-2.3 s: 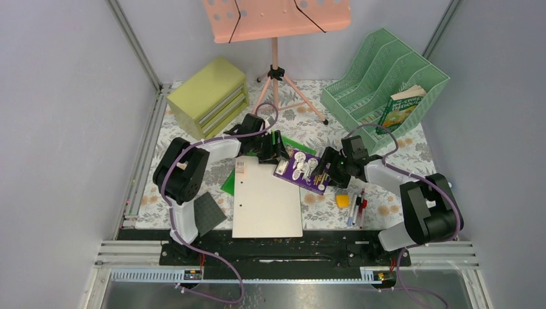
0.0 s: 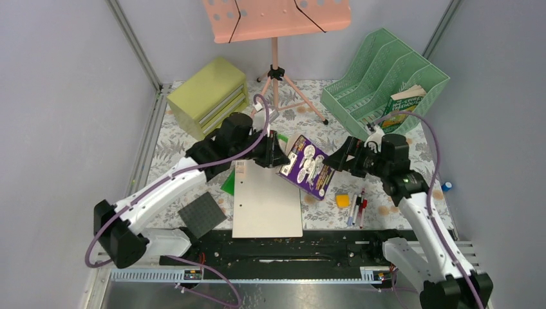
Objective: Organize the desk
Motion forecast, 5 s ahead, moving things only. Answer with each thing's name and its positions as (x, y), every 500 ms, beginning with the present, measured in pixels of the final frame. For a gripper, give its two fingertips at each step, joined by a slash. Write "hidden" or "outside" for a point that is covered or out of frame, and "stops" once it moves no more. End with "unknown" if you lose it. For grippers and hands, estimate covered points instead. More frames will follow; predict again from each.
purple book: (307, 166) (302, 187) (297, 207) (299, 211) (300, 212) (299, 201) (298, 187) (290, 181) (270, 181) (265, 184) (273, 189)
robot's left gripper: (287, 160)/(289, 161) (270, 177)/(272, 178) (273, 192)/(275, 194) (274, 196)/(275, 198) (276, 195)/(277, 196) (258, 175)/(275, 186) (262, 186)/(278, 190) (292, 185)/(295, 186) (268, 185)/(271, 187) (256, 188)/(259, 192) (265, 193)/(268, 197)
robot's right gripper: (323, 161)/(339, 166) (328, 175)/(345, 176) (317, 190)/(326, 184) (308, 202)/(313, 194) (306, 202)/(306, 201) (306, 195)/(306, 194) (309, 180)/(310, 179) (309, 175)/(310, 174) (308, 180)/(319, 179) (307, 183)/(317, 182) (308, 179)/(317, 172)

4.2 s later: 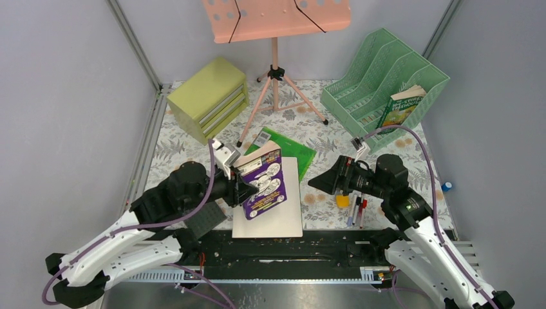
purple book: (261, 181) (269, 186) (276, 190) (281, 197) (285, 202) (288, 199) (317, 182) (345, 157) (362, 140) (377, 127) (393, 115)
robot's left gripper: (255, 185)/(258, 188) (262, 190)/(264, 194) (269, 193)/(271, 197) (276, 200)/(278, 204) (277, 203)/(278, 208) (274, 188)/(283, 209) (252, 178)/(270, 188) (233, 176)/(254, 186) (225, 181)/(247, 190) stops
robot's right gripper: (309, 182)/(319, 181) (307, 179)/(316, 174) (306, 178)/(315, 168) (301, 178)/(304, 165) (298, 187)/(298, 183) (298, 188)/(298, 185) (321, 172)/(325, 171) (350, 137)/(356, 138) (368, 118)/(374, 120) (392, 100)/(398, 103) (405, 94)/(410, 98)

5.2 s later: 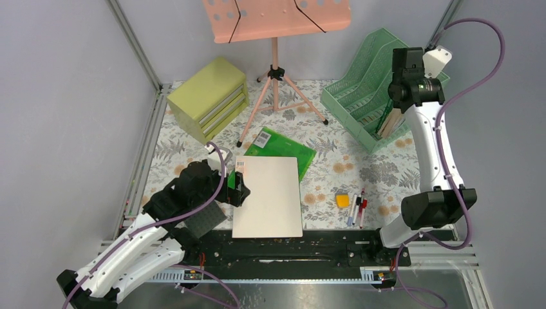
robot's right gripper: (408, 92)/(413, 96) (413, 86)/(418, 90) (407, 86)/(411, 89) (410, 85)/(414, 88) (419, 81)/(423, 85) (414, 85)/(419, 88) (408, 77)/(424, 88) (402, 69)/(420, 83) (376, 94)/(398, 107) (342, 144)/(364, 153) (328, 173)/(348, 182)

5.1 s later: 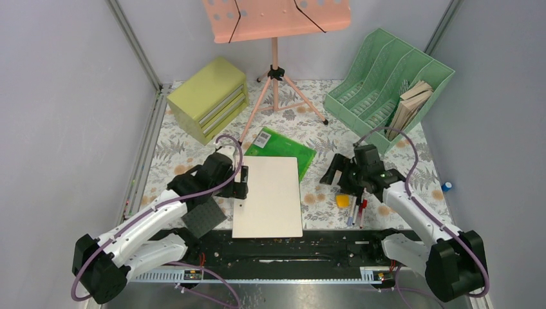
cream ring binder: (267, 196) (267, 196) (268, 196) (269, 194) (270, 190) (271, 185) (274, 184) (274, 182) (271, 177) (270, 184) (272, 200)
robot's left gripper: (222, 186)/(247, 189) (224, 193)/(247, 190) (232, 203)/(251, 195) (238, 202)/(255, 194) (244, 187)/(259, 179) (251, 185)/(262, 180) (258, 185)/(261, 184) (258, 185)/(261, 185) (252, 180)/(255, 180) (248, 189)/(251, 190) (250, 205)/(252, 205)
robot's right gripper: (321, 181)/(340, 190) (298, 189)/(315, 196) (294, 186)/(309, 193) (289, 186)/(302, 192) (289, 187)/(302, 192) (288, 187)/(301, 192) (288, 187)/(301, 192) (290, 191)/(303, 195) (294, 177)/(310, 176) (313, 182)/(332, 181) (312, 189)/(325, 192)

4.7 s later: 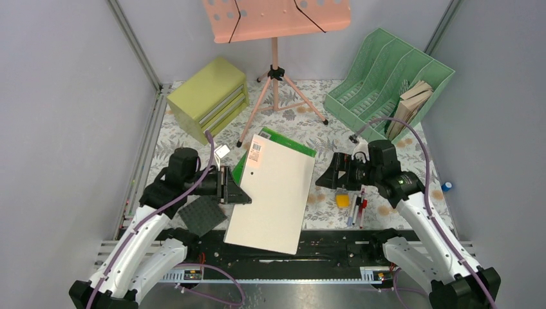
cream ring binder: (271, 195) (273, 205) (276, 208) (278, 209) (279, 211) (282, 211) (290, 207) (300, 203) (308, 195) (320, 178) (339, 155)
green plastic folder: (269, 167) (269, 167) (269, 167) (269, 167) (269, 167) (269, 167) (269, 167) (269, 167) (270, 165) (273, 154) (276, 144)
robot's left gripper: (250, 199)/(251, 199) (251, 208)/(252, 208) (252, 208)/(253, 209) (251, 210)/(253, 210) (251, 211)/(252, 211) (245, 203)/(254, 208) (220, 173)/(241, 176) (188, 165)/(214, 162) (183, 173)/(210, 168) (173, 179)/(199, 169) (175, 179)/(201, 169)
robot's right gripper: (316, 182)/(333, 184) (312, 187)/(323, 190) (310, 182)/(314, 185) (315, 187)/(315, 187) (316, 188)/(316, 188) (317, 187)/(317, 187) (320, 187)/(320, 187) (330, 185)/(330, 185) (337, 180)/(337, 180) (348, 167)/(348, 167) (361, 146)/(362, 146)

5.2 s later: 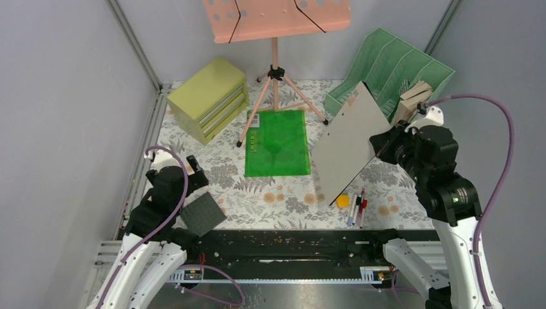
cream ring binder: (350, 143) (388, 117) (396, 93) (412, 81) (411, 72) (404, 69) (407, 72) (401, 77) (400, 80) (400, 82) (398, 84)
robot's left gripper: (175, 179)/(201, 169) (180, 179)/(206, 171) (182, 179)/(208, 171) (184, 180)/(209, 172) stops
robot's right gripper: (372, 137)/(373, 137) (404, 115)/(404, 115) (410, 88)/(410, 88) (424, 72)/(424, 72) (420, 57)/(420, 57) (414, 51)/(415, 51) (421, 52)/(421, 52) (406, 55)/(406, 55) (405, 57)/(406, 57) (406, 56)/(406, 57) (402, 65)/(403, 65)

